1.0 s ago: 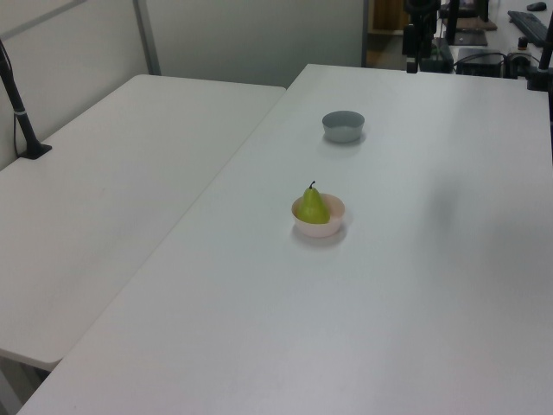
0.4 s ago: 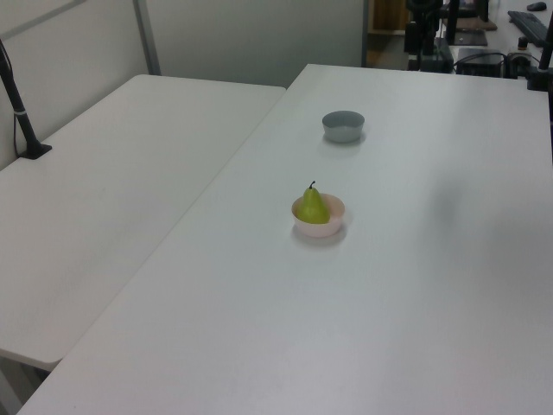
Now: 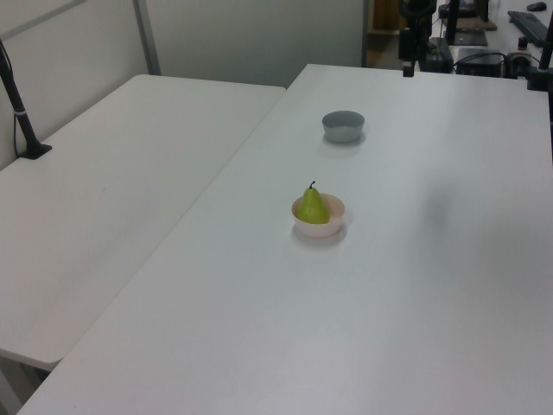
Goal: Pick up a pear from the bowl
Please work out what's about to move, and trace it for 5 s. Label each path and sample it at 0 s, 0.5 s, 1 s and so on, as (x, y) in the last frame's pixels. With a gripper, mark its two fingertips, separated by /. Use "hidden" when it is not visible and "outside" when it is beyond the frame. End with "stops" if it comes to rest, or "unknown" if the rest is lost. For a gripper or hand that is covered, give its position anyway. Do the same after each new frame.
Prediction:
green pear: (313, 209) (313, 209) (313, 209) (313, 209) (314, 209) (312, 207) (310, 181) (335, 133) (374, 116) (382, 142) (381, 161)
gripper: (420, 63)/(408, 78) (379, 110)/(373, 129) (339, 164)/(329, 187) (323, 188)/(312, 212) (324, 200)/(315, 221) (322, 203)/(315, 220) (312, 176)/(304, 193) (342, 126)/(334, 139) (387, 106)/(382, 120) (391, 138)/(388, 152) (388, 154)/(385, 169)

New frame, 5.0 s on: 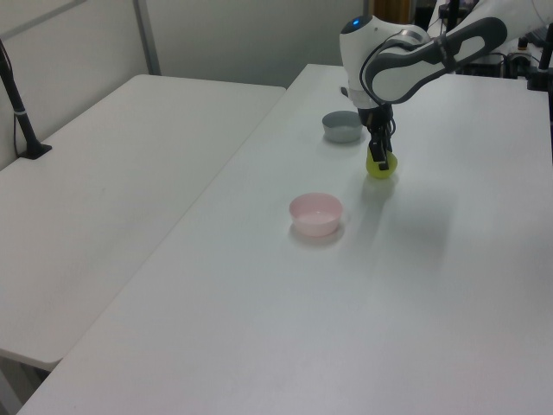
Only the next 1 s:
gripper: (388, 154)/(385, 169) (384, 137)/(379, 159) (404, 70)/(394, 86)

